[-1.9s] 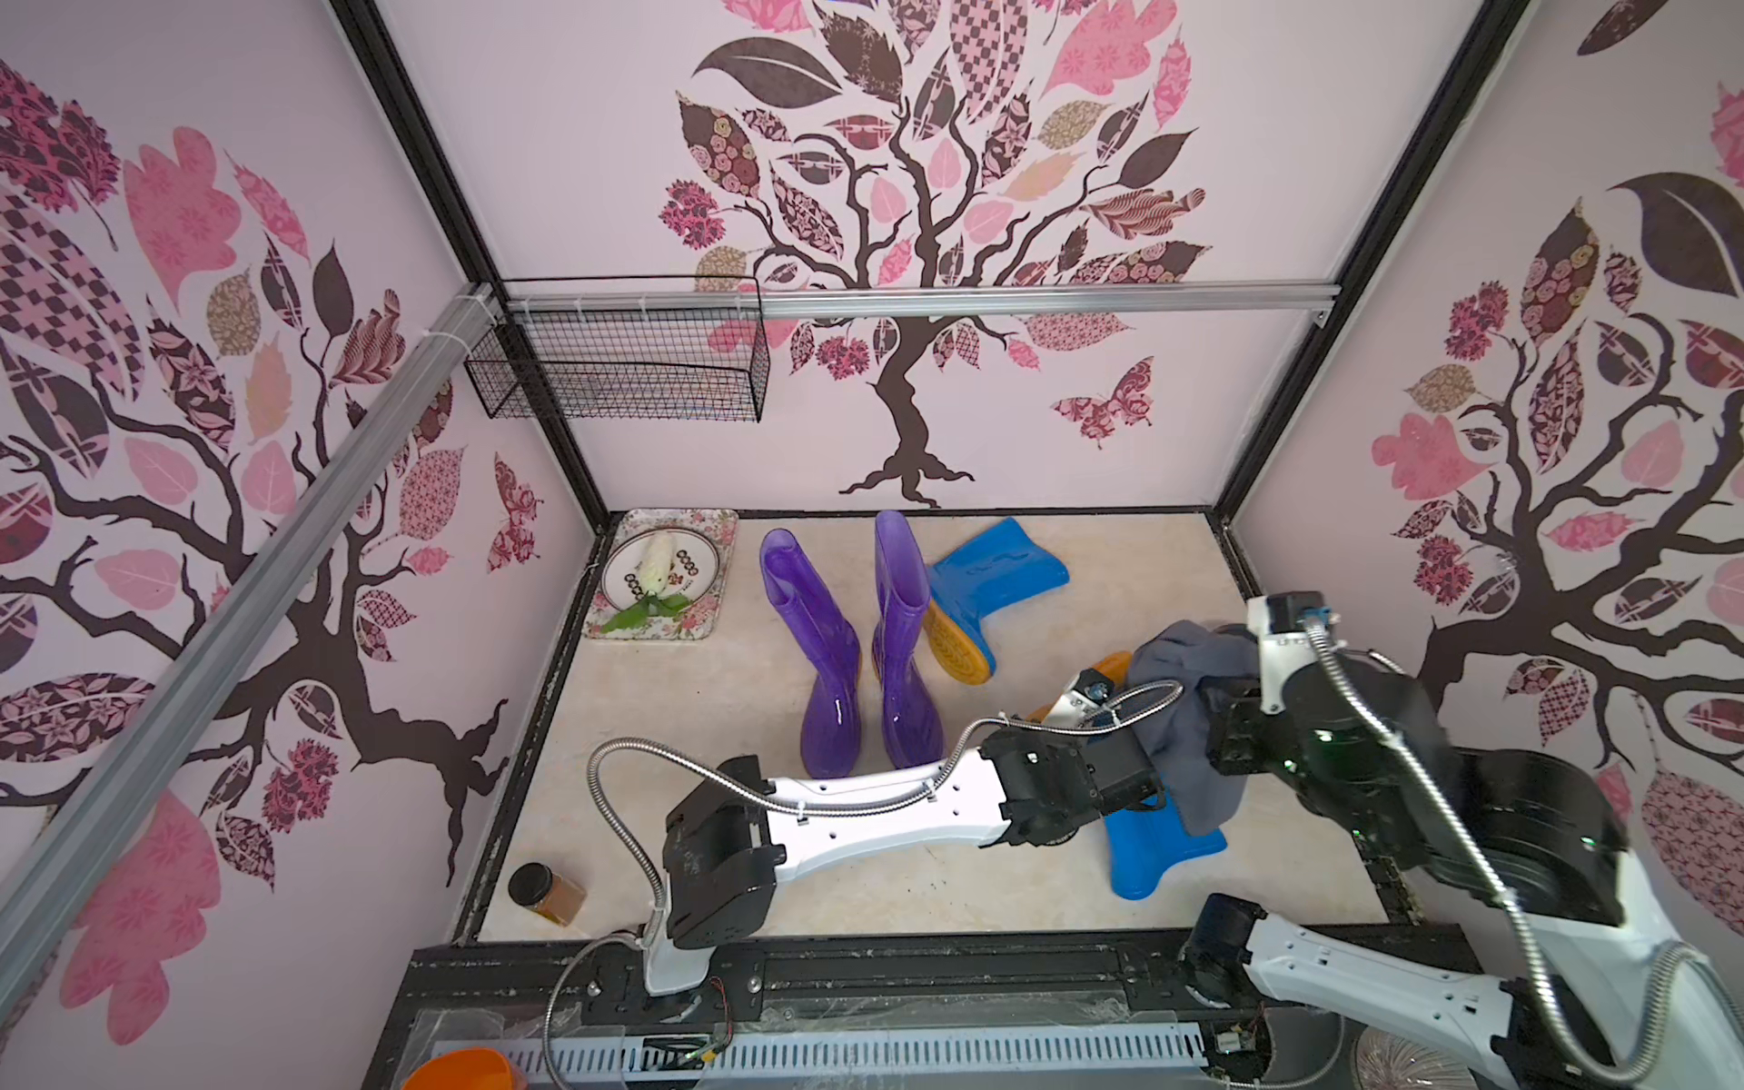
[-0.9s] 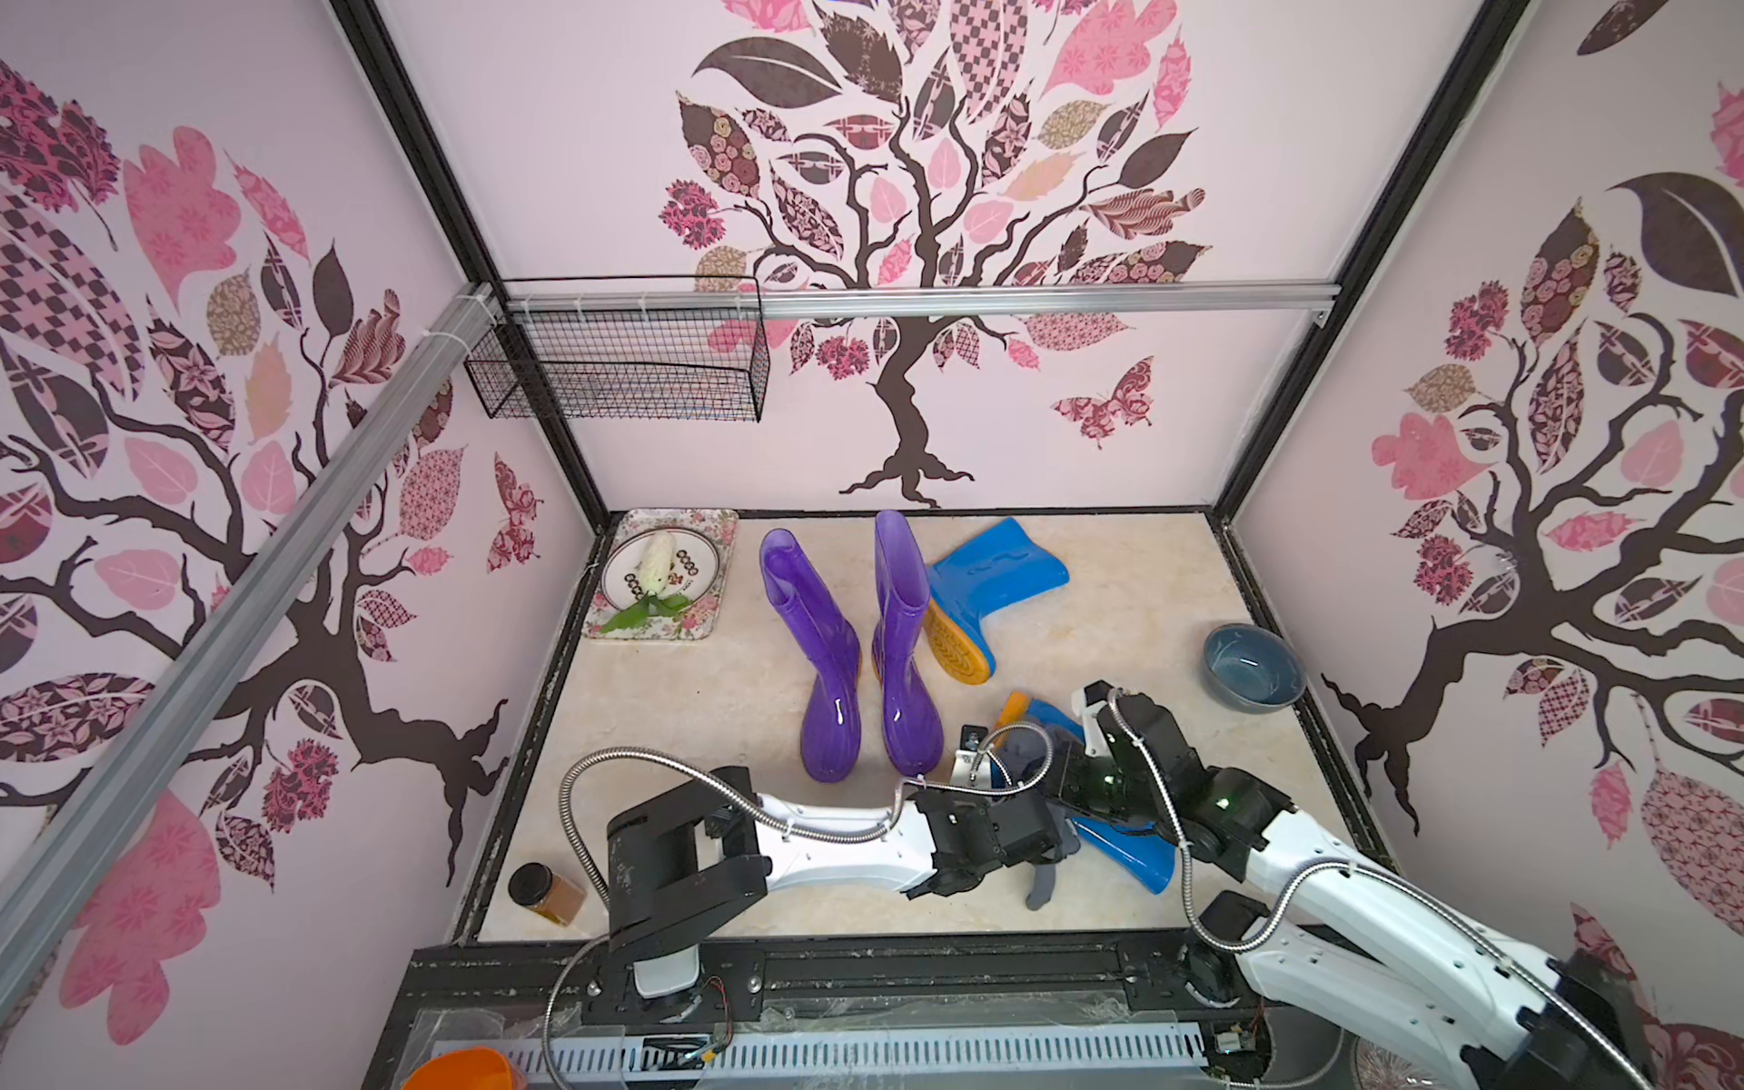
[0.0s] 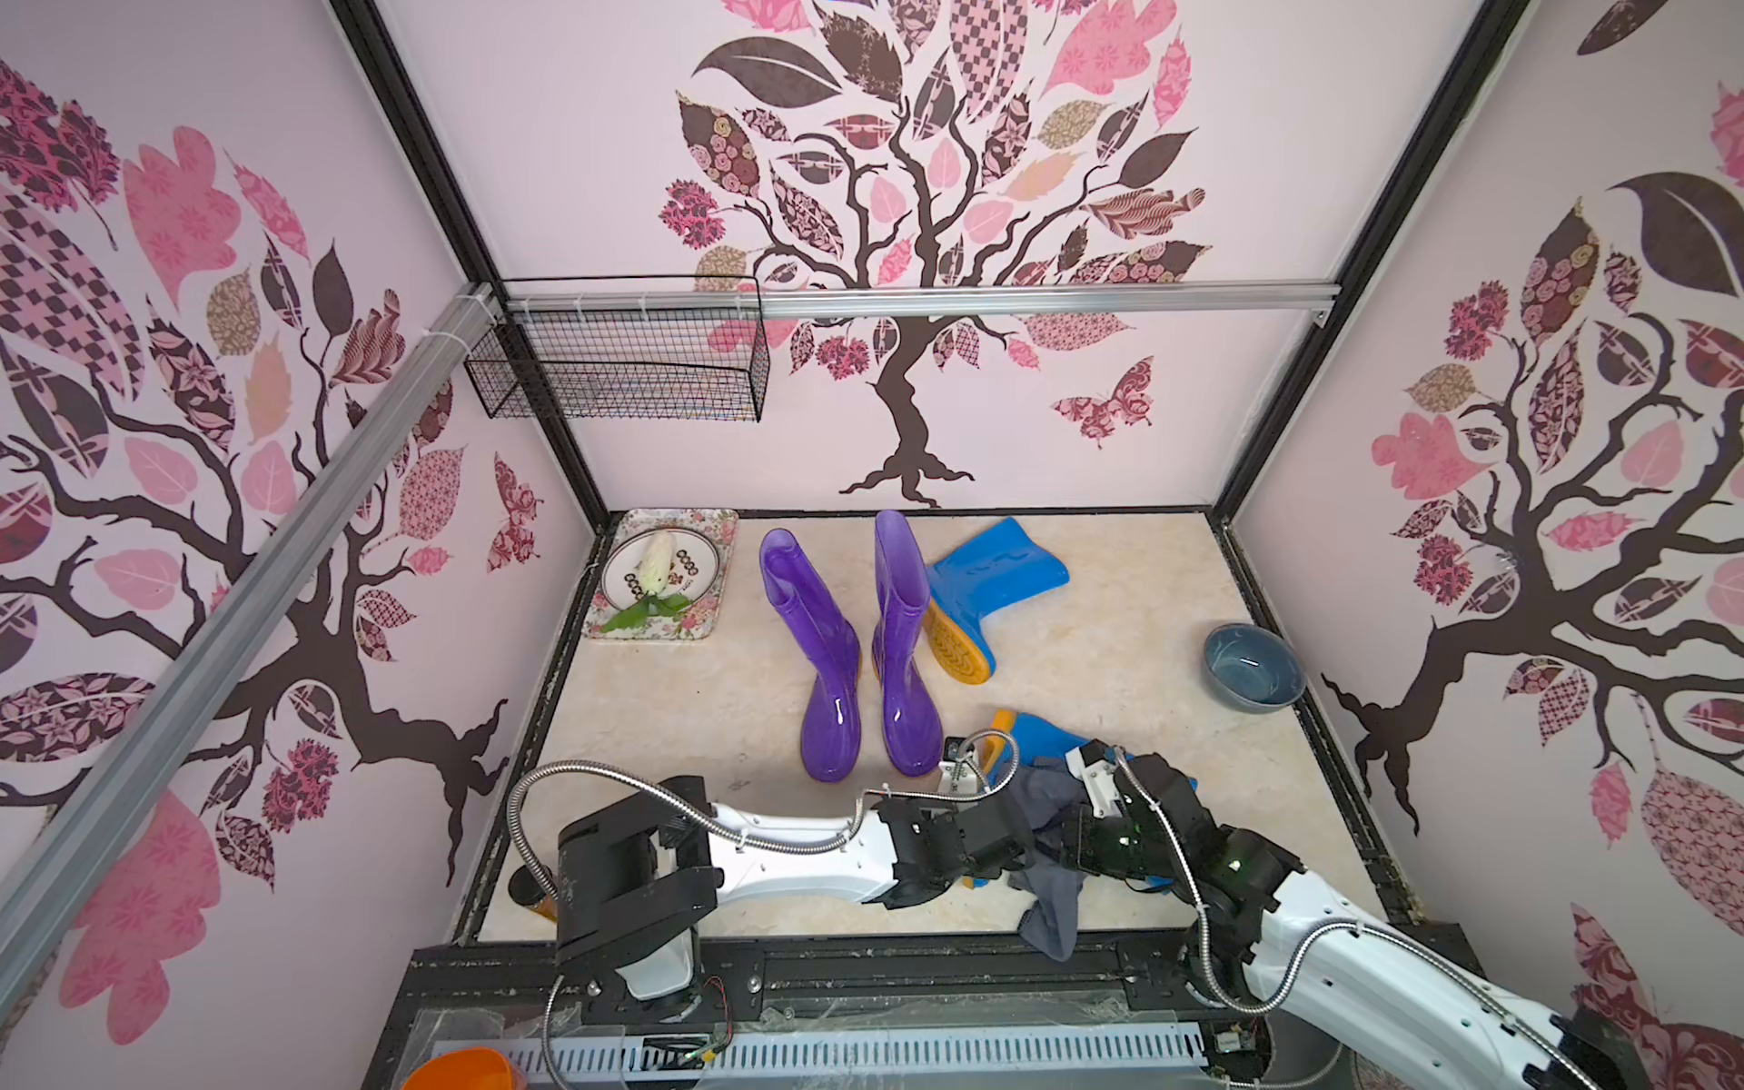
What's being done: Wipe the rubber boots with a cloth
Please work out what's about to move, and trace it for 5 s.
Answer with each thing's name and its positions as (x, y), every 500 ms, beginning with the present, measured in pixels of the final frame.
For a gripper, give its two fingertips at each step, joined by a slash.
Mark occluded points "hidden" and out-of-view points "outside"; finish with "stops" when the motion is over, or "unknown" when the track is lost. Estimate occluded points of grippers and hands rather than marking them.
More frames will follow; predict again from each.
grey cloth: (1060, 847) (1040, 870) (1038, 858) (1036, 880) (1044, 861) (1054, 853) (1049, 870) (1036, 884) (1042, 831) (1049, 779) (1050, 764)
left gripper: (1030, 828)/(1022, 861) (1016, 831)/(1006, 868) (1011, 831)/(1000, 869) (1003, 834)/(995, 875) (997, 845)/(989, 886) (1003, 852)/(993, 891) stops
right gripper: (1057, 831)/(1057, 850) (1023, 845)/(1023, 866) (1030, 826)/(1030, 845) (1022, 847)/(1022, 869) (1033, 831)/(1033, 850) (1048, 819)/(1048, 838) (1041, 836)/(1041, 855) (1019, 849)/(1019, 868) (1026, 792)/(1026, 811) (1033, 734)/(1033, 753) (1035, 722)/(1035, 741)

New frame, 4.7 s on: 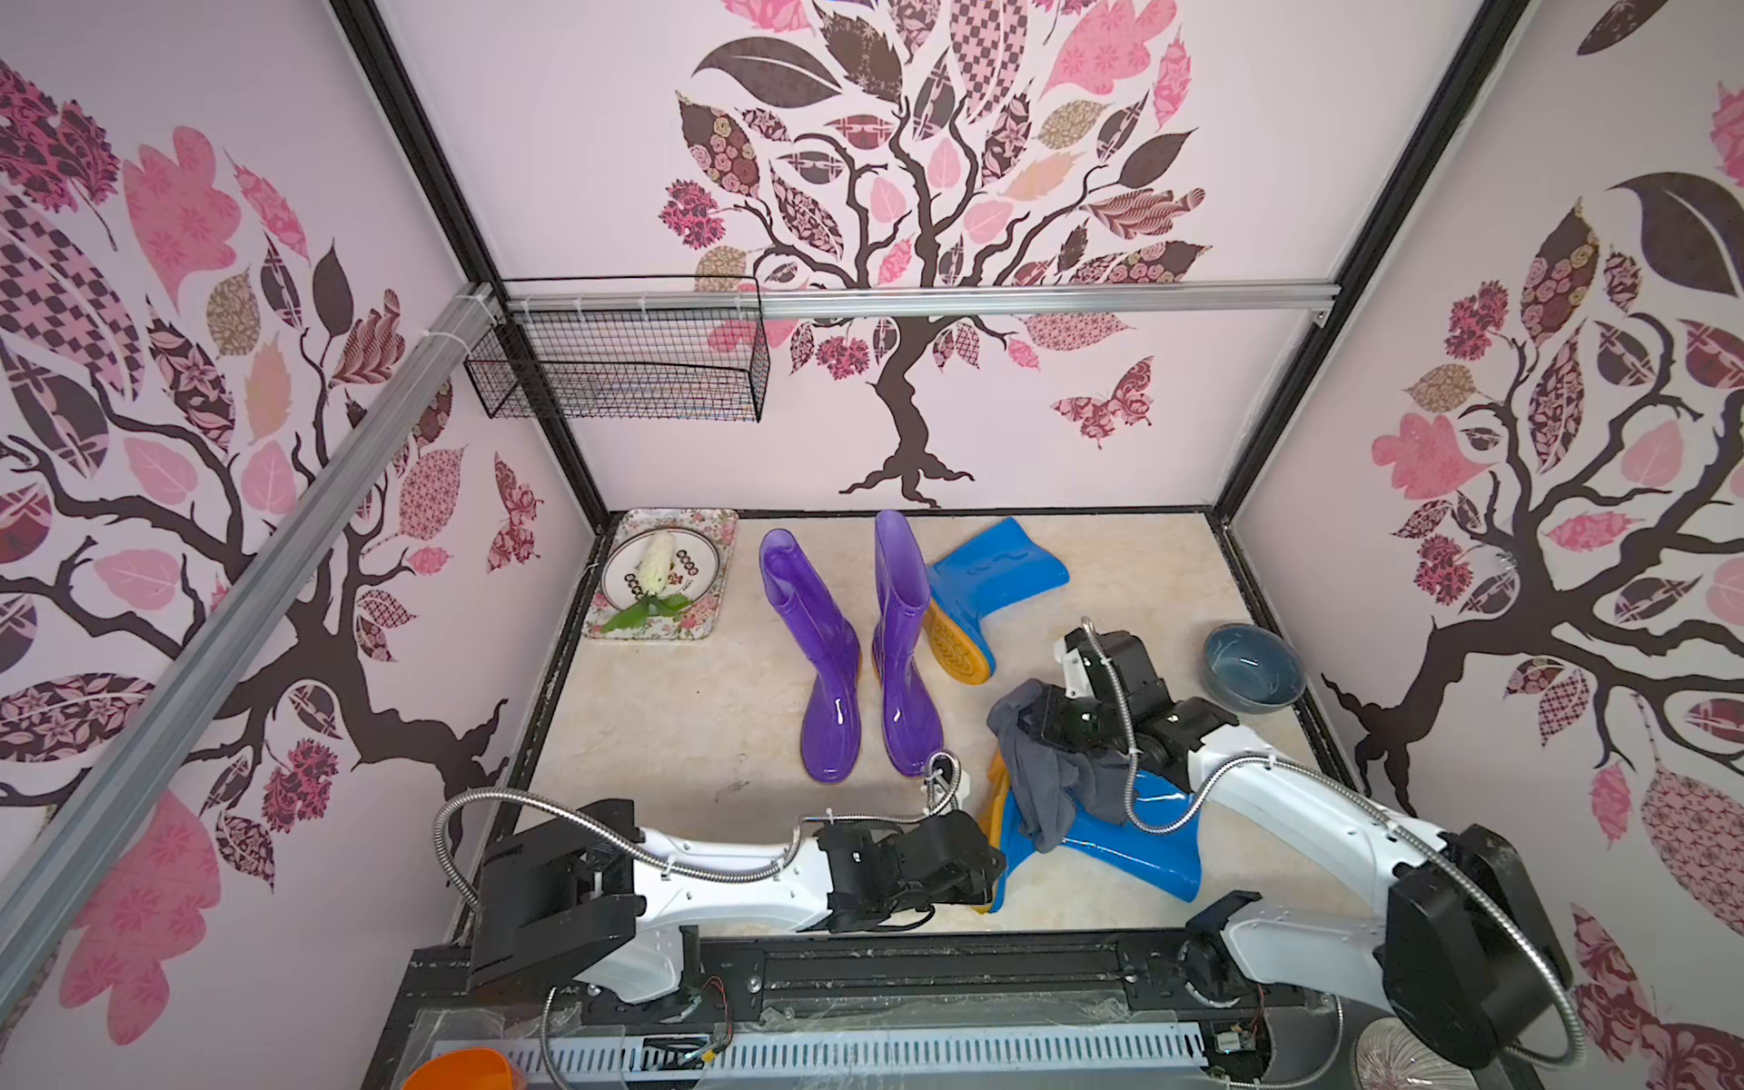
blue rubber boot with yellow sole: (1079, 826) (1078, 827) (1077, 829) (1076, 831) (1074, 823) (1076, 817) (1071, 816) (1047, 811) (1019, 807) stops
grey cloth: (1052, 758) (1048, 768) (1045, 779) (1041, 790) (1076, 817) (1079, 817) (1064, 811) (1044, 801) (1040, 796) (1067, 816) (1027, 843)
left gripper: (1006, 858)/(995, 897) (1004, 857)/(993, 896) (1002, 857)/(991, 895) (1000, 856)/(989, 894) (995, 847)/(984, 886) (1036, 847)/(1027, 883) (1034, 842)/(1026, 876) (1009, 840)/(1002, 875) (984, 845)/(978, 883) stops
right gripper: (1036, 711)/(1036, 730) (1035, 728)/(1035, 748) (1034, 746)/(1034, 765) (1033, 763)/(1033, 782) (1085, 790)/(1082, 809) (1090, 790)/(1087, 809) (1062, 785)/(1061, 804) (1044, 777)/(1044, 796) (1057, 773)/(1056, 792) (1088, 789)/(1086, 808) (1021, 819)/(1021, 838)

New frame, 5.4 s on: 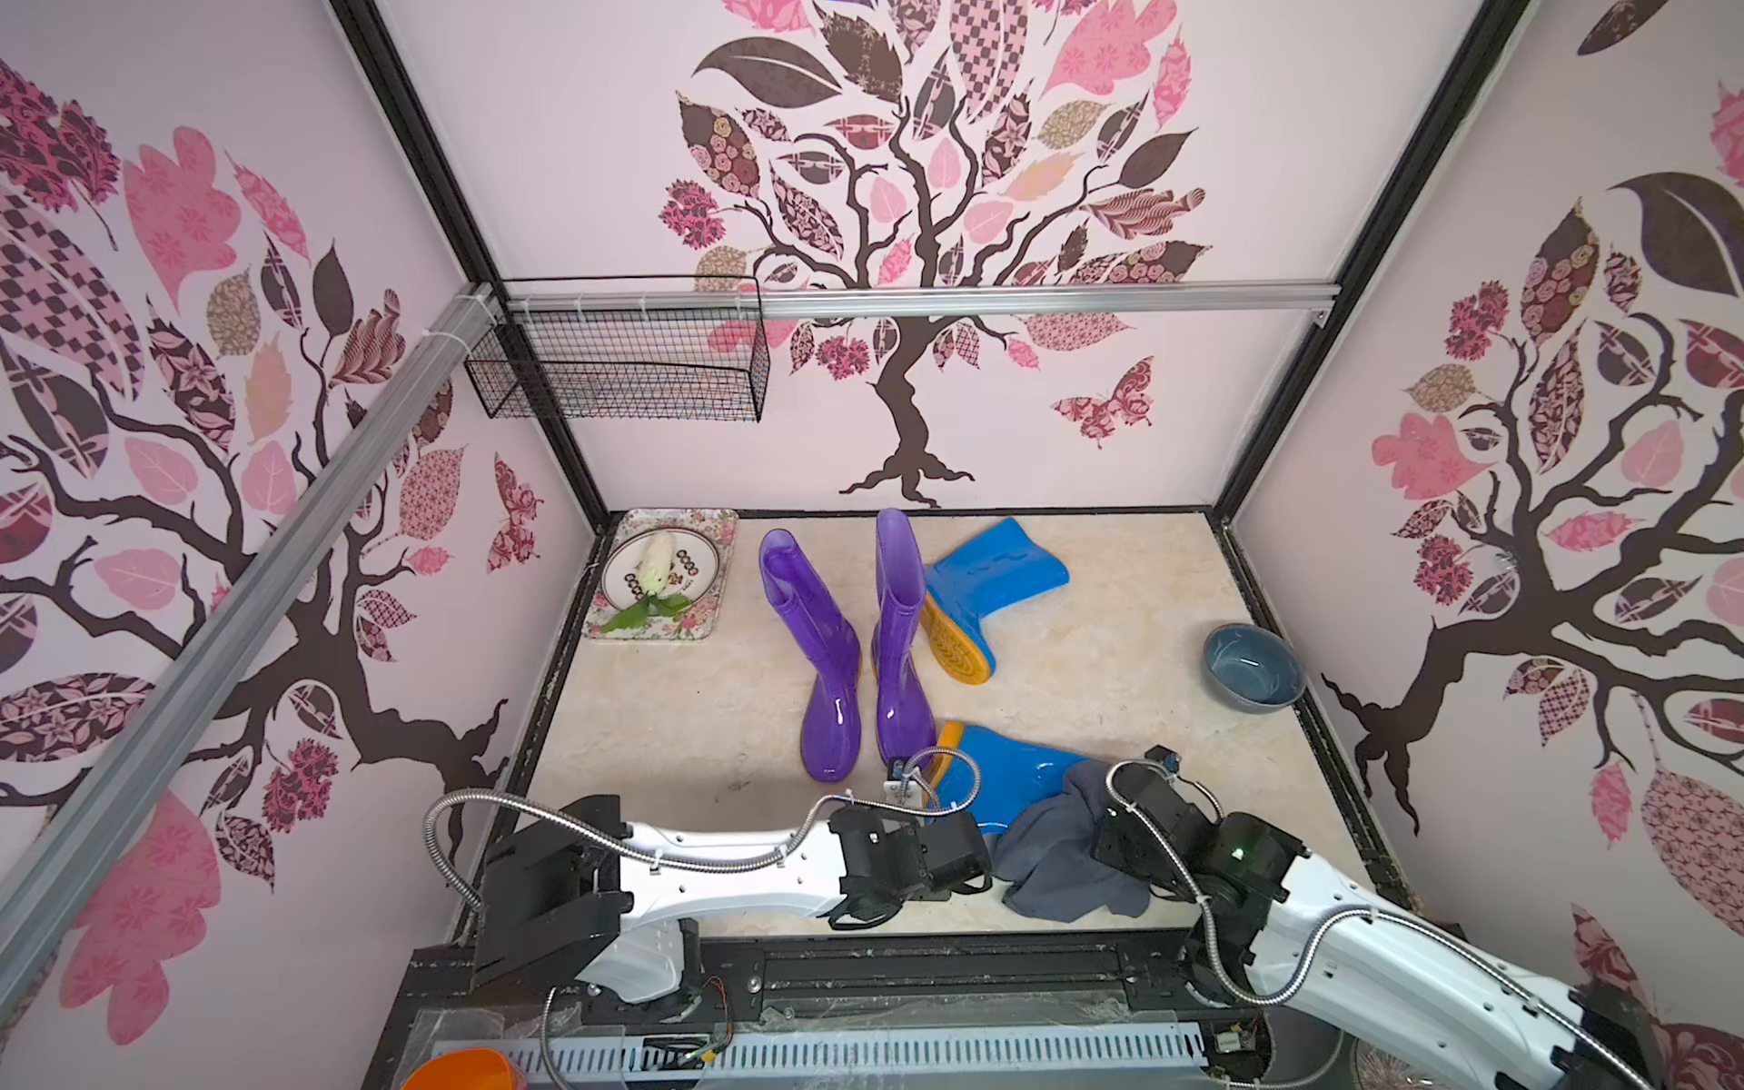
blue rubber boot with yellow sole: (1019, 807) (1025, 809) (1029, 807) (1032, 804) (1029, 803) (1026, 800) (1048, 792) (1088, 783) (1121, 776) (1145, 773) (1176, 766)
grey cloth: (1071, 845) (1038, 763) (1125, 758) (1256, 685) (1363, 688) (1386, 712) (1426, 710) (1477, 690) (1510, 678) stops
left gripper: (989, 847)/(984, 886) (989, 850)/(984, 888) (994, 850)/(991, 888) (1040, 855)/(1041, 893) (1105, 859)/(1110, 900) (1135, 841)/(1138, 880) (1161, 806)/(1158, 843) (1185, 761)/(1172, 795) (1201, 740)/(1186, 776) (1206, 759)/(1202, 801) (1218, 763)/(1225, 809)
right gripper: (1095, 826)/(1093, 845) (1022, 711)/(1022, 730) (1130, 709)/(1128, 728) (1282, 655)/(1278, 674) (1403, 651)/(1396, 669) (1434, 676)/(1424, 691) (1483, 676)/(1470, 688) (1542, 657)/(1527, 667) (1581, 645)/(1565, 653) (1589, 644)/(1573, 652) (1596, 643)/(1579, 651)

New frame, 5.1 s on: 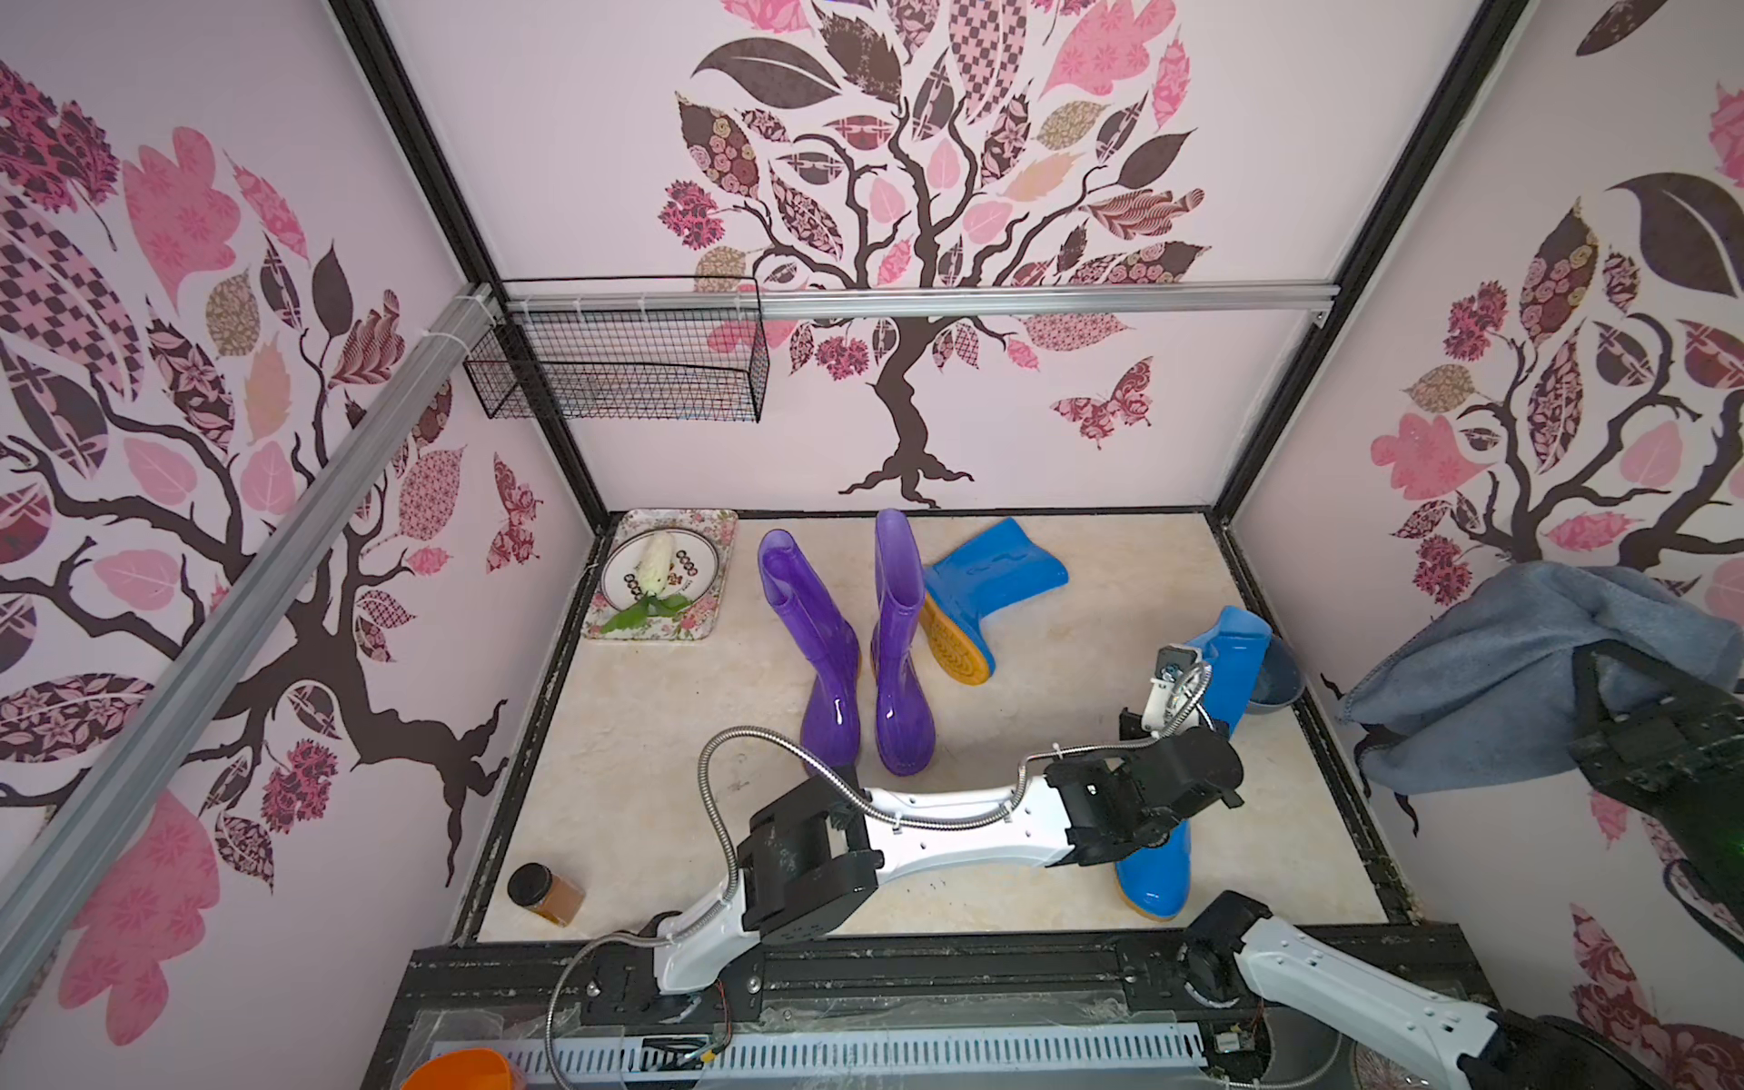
blue rubber boot with yellow sole: (1185, 763) (1115, 736) (1085, 807) (1076, 809) (1068, 811) (1060, 809) (1063, 815) (1063, 817) (1060, 813) (1065, 823) (1076, 845)
grey cloth: (1523, 676) (1362, 711) (1172, 768) (1139, 805) (1107, 842) (1082, 858) (1098, 815) (1057, 845) (1062, 849) (1055, 821) (1045, 786)
left gripper: (1224, 758)/(1232, 804) (1106, 747)/(1109, 782) (1060, 820)/(1068, 861) (1038, 810)/(1049, 855) (1016, 799)/(1030, 849) (1006, 782)/(1022, 831) (1008, 785)/(1025, 834) (1003, 788)/(1022, 837) (1000, 781)/(1020, 827) (1000, 791)/(1020, 837) (999, 815)/(1021, 858)
right gripper: (1597, 643)/(1580, 651) (1398, 676)/(1390, 692) (1194, 736)/(1191, 755) (1159, 772)/(1156, 792) (1124, 809)/(1122, 828) (1098, 831)/(1095, 850) (1120, 790)/(1117, 809) (1055, 828)/(1055, 847) (1093, 828)/(1093, 847) (1072, 795)/(1070, 814) (1030, 746)/(1030, 765)

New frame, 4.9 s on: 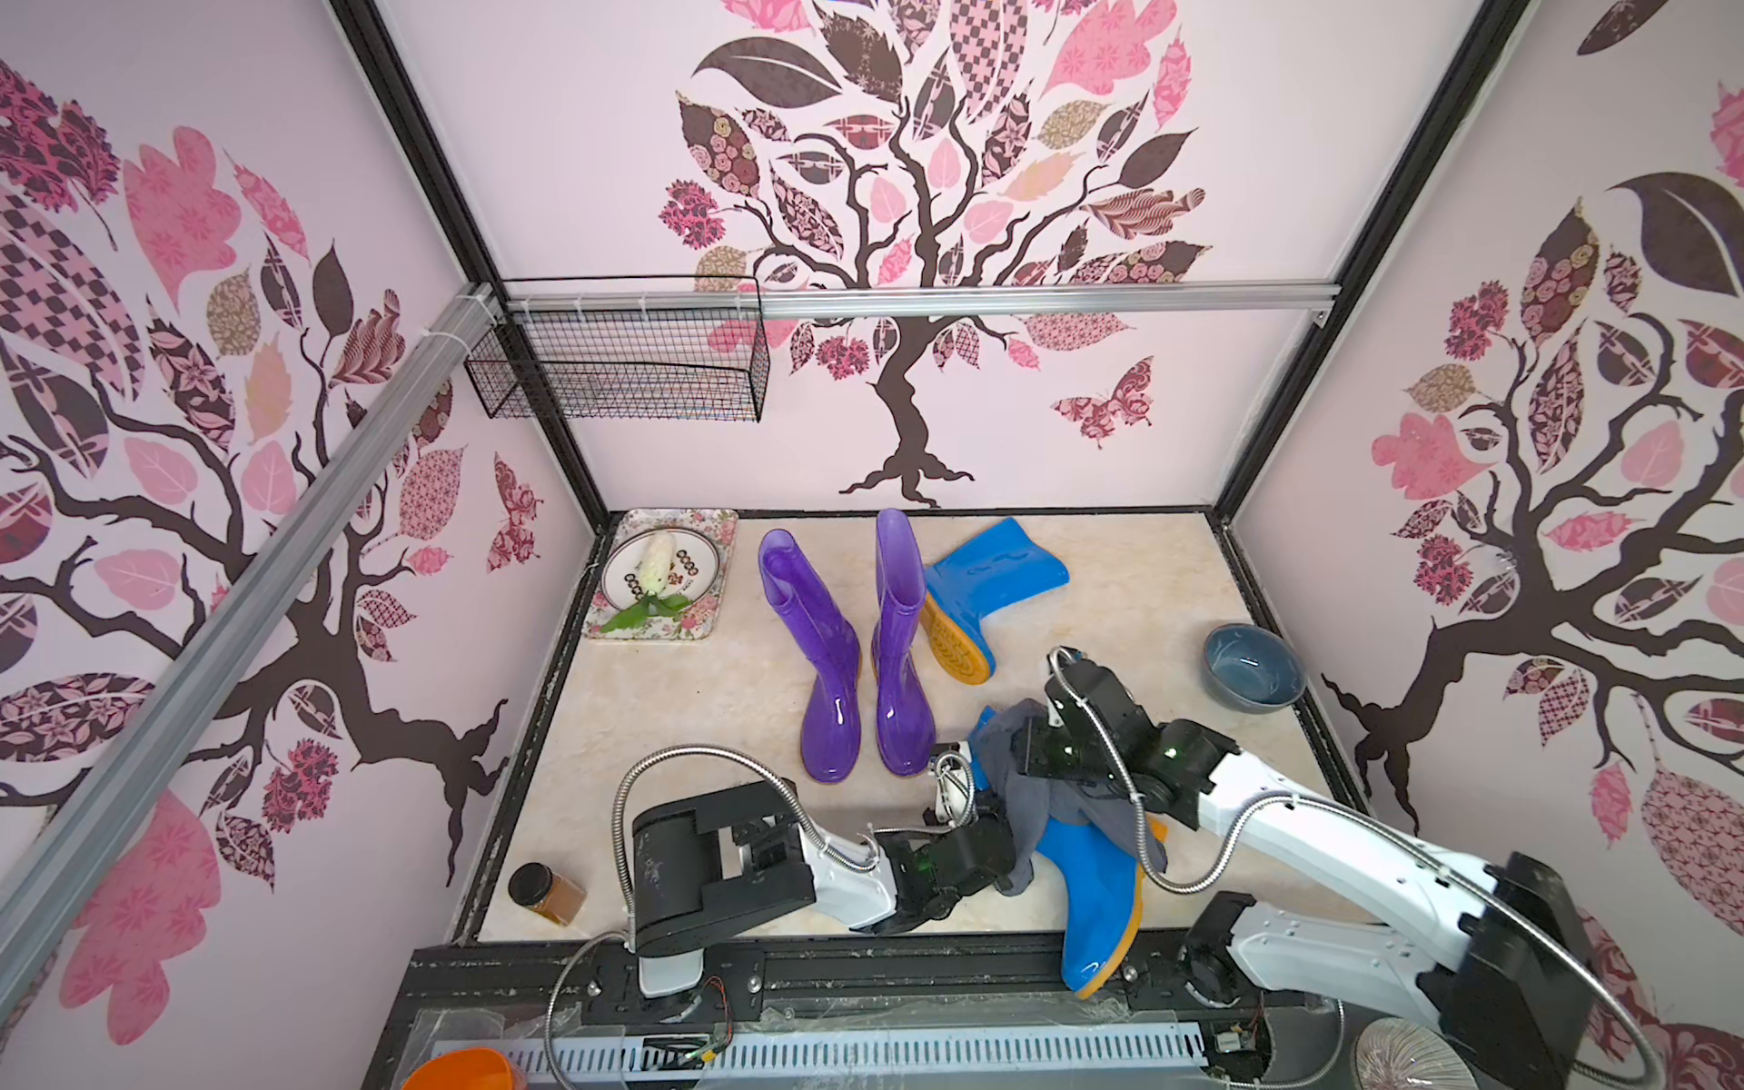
grey cloth: (1046, 785) (1041, 793) (1041, 804) (1051, 791) (1061, 779) (1069, 780) (1075, 791) (1081, 802) (1101, 785) (1079, 801) (1076, 774)
right gripper: (1019, 738)/(1019, 758) (1074, 777)/(1071, 796) (1052, 782)/(1052, 801) (1048, 757)/(1048, 776) (1045, 732)/(1045, 751) (1061, 735)/(1060, 754) (1089, 756)/(1087, 775) (1117, 778)/(1115, 797) (1131, 763)/(1128, 782) (1125, 790)/(1123, 809) (1104, 758)/(1104, 777)

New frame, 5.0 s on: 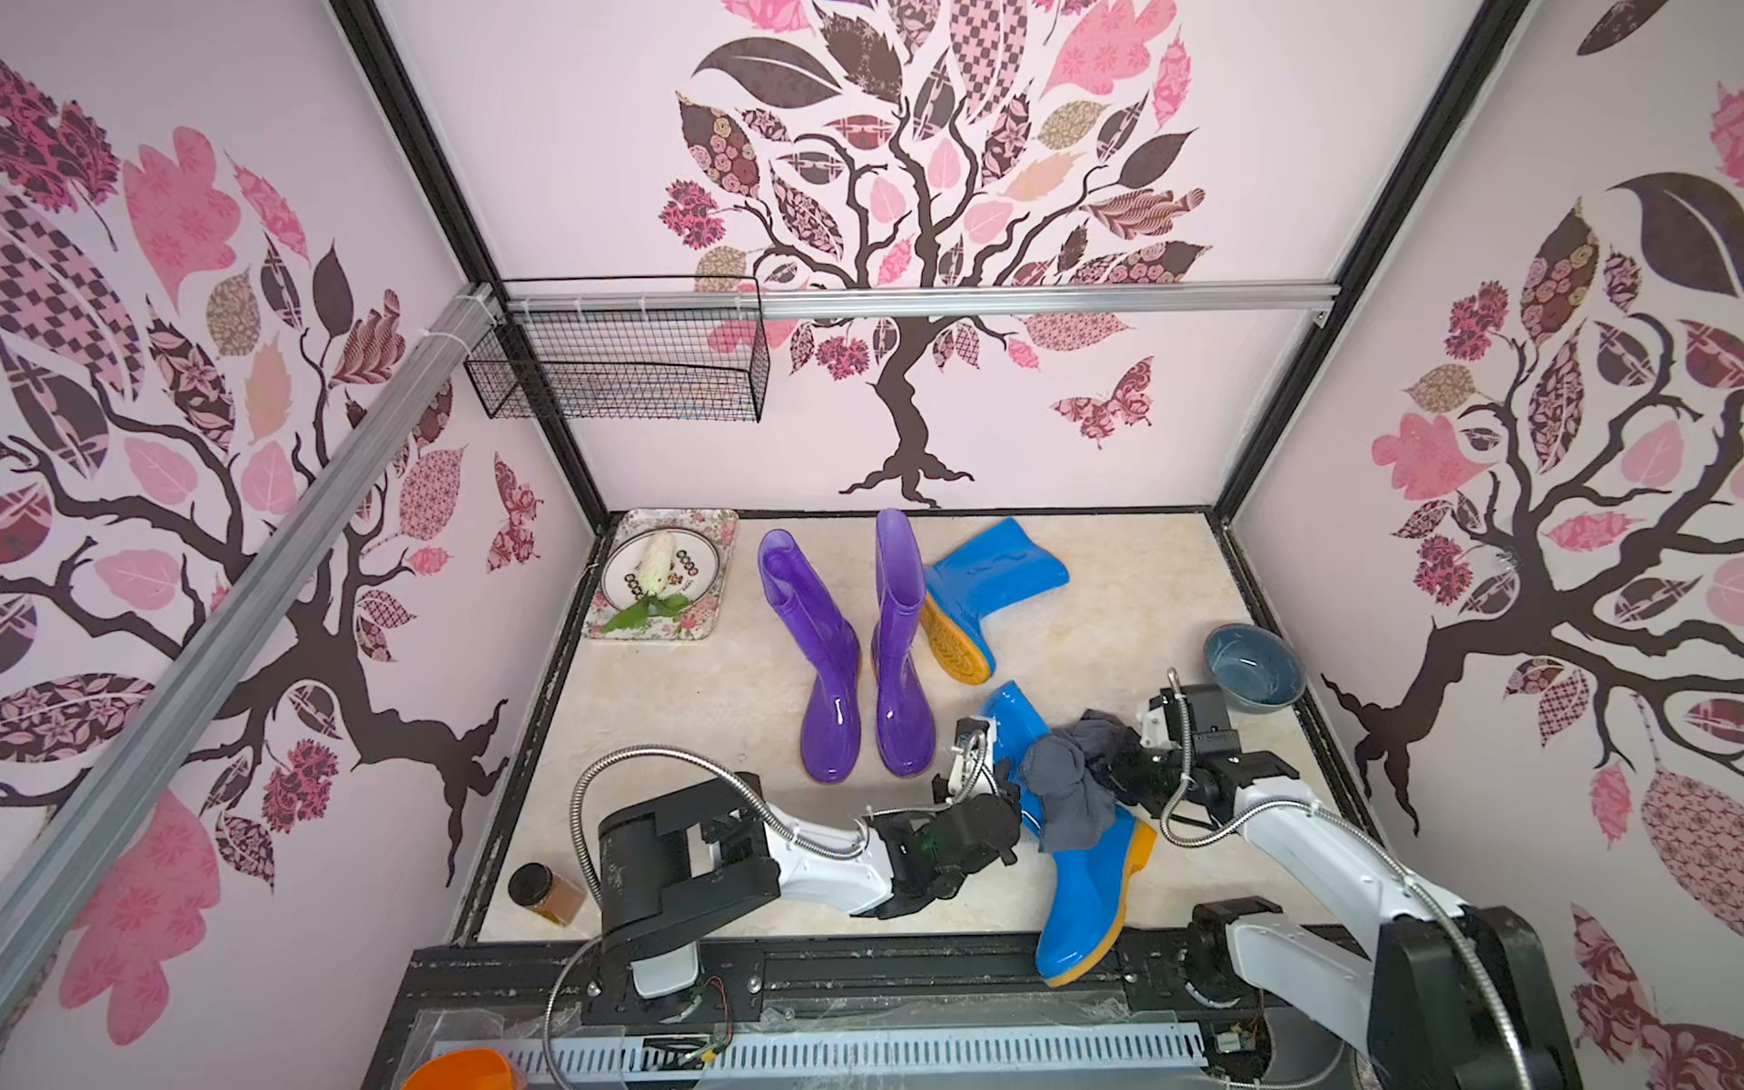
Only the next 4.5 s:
blue rubber boot with yellow sole: (1068, 828) (1068, 831) (1068, 831) (1068, 831) (1068, 831) (1068, 831) (1057, 815) (1046, 800) stops
grey cloth: (1076, 774) (1045, 753) (1059, 763) (1039, 758) (1053, 790) (1044, 774) (1056, 807) (1044, 869) (1045, 850) (1022, 886)
left gripper: (1014, 793)/(1016, 853) (1015, 796)/(1016, 856) (1016, 796)/(1016, 856) (1016, 796)/(1016, 856) (1016, 796)/(1016, 856) (1016, 796)/(1016, 856) (1005, 770)/(1022, 825) (1000, 745)/(1027, 801) stops
right gripper: (1104, 758)/(1104, 777) (1048, 715)/(1048, 734) (1082, 729)/(1082, 748) (1041, 710)/(1041, 729) (1059, 762)/(1059, 782) (1044, 735)/(1044, 754) (1069, 778)/(1067, 797) (1050, 871)/(1051, 890) (1067, 855)/(1067, 874) (1030, 895)/(1032, 914)

